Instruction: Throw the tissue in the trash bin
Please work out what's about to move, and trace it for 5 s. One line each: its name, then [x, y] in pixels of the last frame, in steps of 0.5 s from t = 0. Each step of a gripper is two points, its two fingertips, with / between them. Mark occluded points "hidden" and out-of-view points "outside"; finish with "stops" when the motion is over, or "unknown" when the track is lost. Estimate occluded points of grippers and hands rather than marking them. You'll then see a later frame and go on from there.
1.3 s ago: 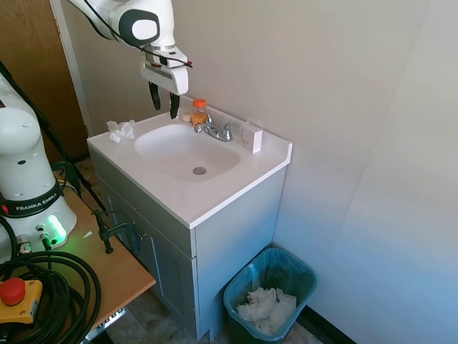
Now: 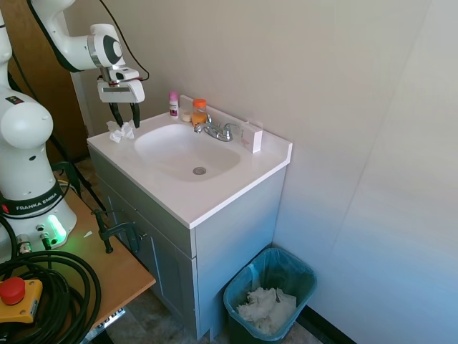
crumpled white tissue: [121, 130] [120, 132] [122, 129] [130, 120] [137, 111] [195, 74] [260, 117] [275, 169] [282, 201] [275, 236] [268, 280]
robot gripper: [121, 127]/[137, 128] [121, 131]/[136, 134] [124, 130]/[136, 134] [131, 120]/[140, 124] [138, 110]/[144, 114] [198, 75]/[201, 79] [260, 118]/[263, 122] [274, 171]/[277, 175] [283, 202]/[284, 208] [283, 199]/[284, 208] [284, 197]/[285, 208]

